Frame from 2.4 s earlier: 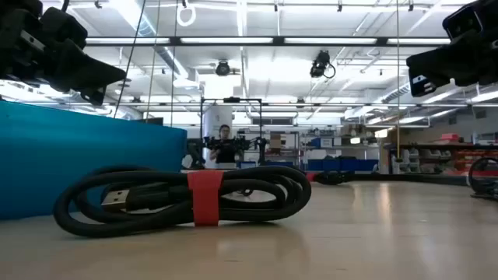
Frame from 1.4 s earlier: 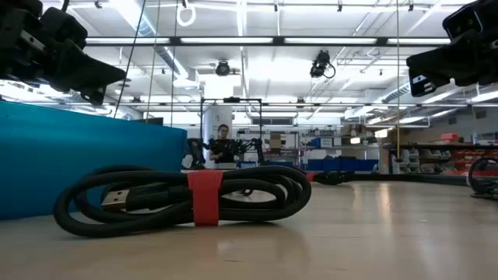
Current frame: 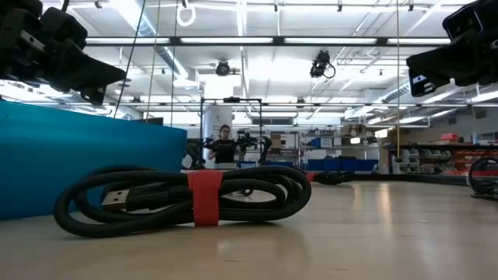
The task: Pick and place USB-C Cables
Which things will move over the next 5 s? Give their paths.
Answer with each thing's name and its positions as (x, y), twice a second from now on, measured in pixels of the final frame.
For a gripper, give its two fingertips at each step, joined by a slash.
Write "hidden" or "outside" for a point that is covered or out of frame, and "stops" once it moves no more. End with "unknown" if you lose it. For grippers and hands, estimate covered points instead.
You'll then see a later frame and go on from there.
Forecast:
robot's left gripper: (123, 76)/(122, 75) (124, 63)/(124, 63) (123, 18)/(122, 17) (129, 6)/outside (151, 14)/(150, 4) (177, 27)/(180, 21) (170, 45)/(177, 41) (164, 60)/(171, 57) (165, 60)/(171, 58) stops
robot's right gripper: (408, 63)/(406, 63) (408, 63)/(406, 63) (407, 61)/(405, 62) (406, 23)/(405, 24) (401, 6)/(396, 12) outside (294, 31)/(298, 39) (280, 109)/(286, 110) (307, 147)/(313, 146) (325, 163)/(331, 161) (329, 172)/(335, 169)

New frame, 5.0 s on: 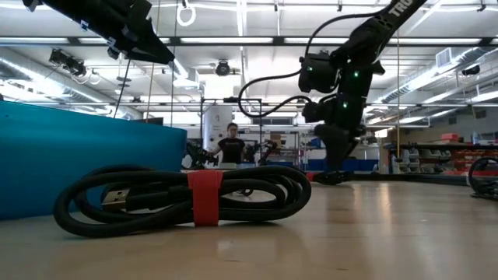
thin black cable with red strap: (313, 177) (315, 178) (290, 163) (240, 103) (209, 37) (199, 11) (194, 53) (197, 60) (196, 59) (189, 52) (176, 53)
robot's left gripper: (168, 60)/(174, 57) (168, 60)/(174, 57) (169, 60)/(174, 57) (165, 42)/(169, 38) (170, 18)/(169, 9) (170, 12)/(169, 1) (166, 10)/outside (169, 38)/(155, 19) (163, 58)/(150, 42) (156, 65)/(149, 56) (146, 70)/(145, 68)
robot's right gripper: (329, 172)/(335, 169) (336, 177)/(337, 176) (314, 162)/(314, 162) (269, 94)/(269, 94) (245, 32)/(246, 32) outside (227, 35)/(228, 35) (233, 48)/(233, 48) (226, 40)/(226, 40) (222, 35)/(222, 35) (225, 35)/(226, 42)

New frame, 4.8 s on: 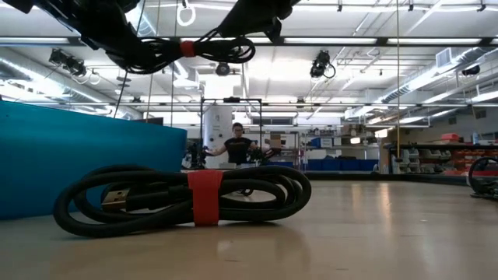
thin black cable with red strap: (187, 51) (153, 49) (88, 99) hidden hidden hidden hidden hidden hidden hidden hidden
bundled black cable: (212, 188) (212, 188) (212, 188) (212, 188) (212, 188) (212, 188) (209, 188) (207, 187) (213, 163) (174, 123) (135, 83)
robot's left gripper: (155, 60)/(154, 59) (111, 56)/(110, 54) (33, 98)/(30, 96) (24, 108)/(7, 97) (86, 64)/(70, 47) (128, 10)/outside (129, 12)/outside (129, 10)/outside (123, 7)/outside (124, 10)/outside (125, 7)/outside
robot's right gripper: (220, 31)/(221, 34) (247, 56)/(248, 65) (262, 67)/(260, 74) (268, 63)/(264, 72) (246, 94)/(247, 101) (241, 177)/(246, 176) (232, 169)/(240, 170) (228, 184)/(235, 182) (244, 168)/(244, 167) (184, 83)/(185, 83) (168, 108)/(169, 110)

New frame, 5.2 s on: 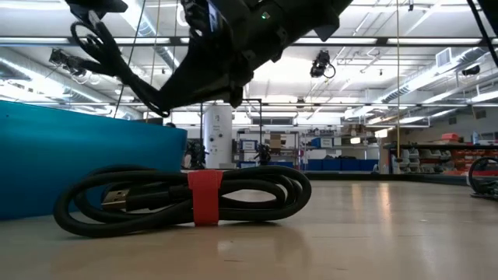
thick black cable with red strap: (182, 200) (182, 200) (182, 200) (178, 189) (157, 137) (137, 84) (92, 19) (96, 31) (99, 40) hidden hidden
robot's left gripper: (126, 7)/outside (126, 12)/outside (125, 20)/(113, 3) (129, 17)/outside (127, 16)/outside (127, 16)/outside (126, 15)/outside (125, 8)/outside (125, 9)/outside (125, 9)/outside (136, 10)/outside
robot's right gripper: (158, 102)/(160, 105) (157, 99)/(166, 112) (249, 71)/(236, 91) (272, 160)/(256, 165) (267, 207)/(260, 203) (227, 117)/(226, 120) (145, 61)/(146, 65) (148, 72)/(149, 75) (151, 80)/(153, 82) (146, 71)/(151, 81) (240, 99)/(239, 108)

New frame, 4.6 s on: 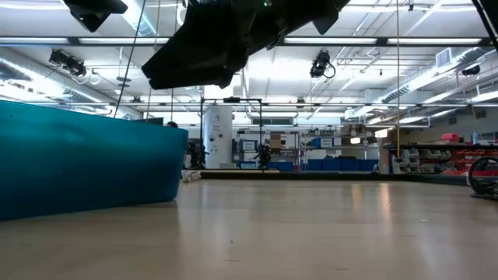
robot's left gripper: (125, 9)/outside (146, 8)/outside outside outside (177, 48)/(183, 45) (181, 55)/(187, 48) (196, 94)/(204, 91) (191, 99)/(198, 95) (185, 131)/(194, 129) (187, 146)/(198, 144) (183, 156)/(194, 155)
robot's right gripper: (147, 74)/(154, 85) (276, 100)/(272, 109) (417, 109)/(405, 112) (484, 97)/(465, 96) (494, 92)/(477, 89) (444, 89)/(436, 83) (450, 107)/(445, 93) (380, 27)/(386, 25) (373, 2)/(380, 2) stops

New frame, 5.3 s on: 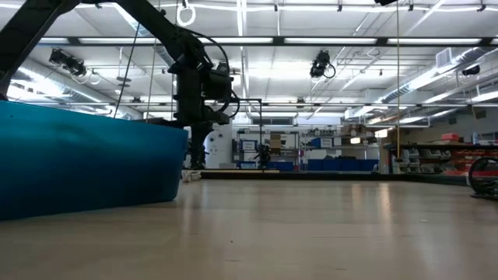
bundled white cable: (190, 176) (190, 176) (190, 176) (190, 176) (191, 176) (197, 176) (202, 162) (203, 128) (202, 106) (186, 58) (177, 29)
robot's left gripper: (183, 158)/(195, 158) (181, 158)/(193, 157) (182, 169)/(194, 169) (181, 180)/(193, 181) (185, 178)/(197, 178) (188, 178)/(191, 178) (195, 162)/(197, 162) (195, 129)/(197, 129) (188, 106)/(189, 106) (177, 52)/(177, 51) (141, 15)/(140, 13)
robot's right gripper: (375, 2)/(381, 4) (376, 4)/(382, 6) (377, 4)/(382, 6) (377, 5)/(382, 7) (377, 5)/(382, 7) (377, 5)/(383, 7) (378, 6)/(383, 8) (381, 13)/(385, 14) stops

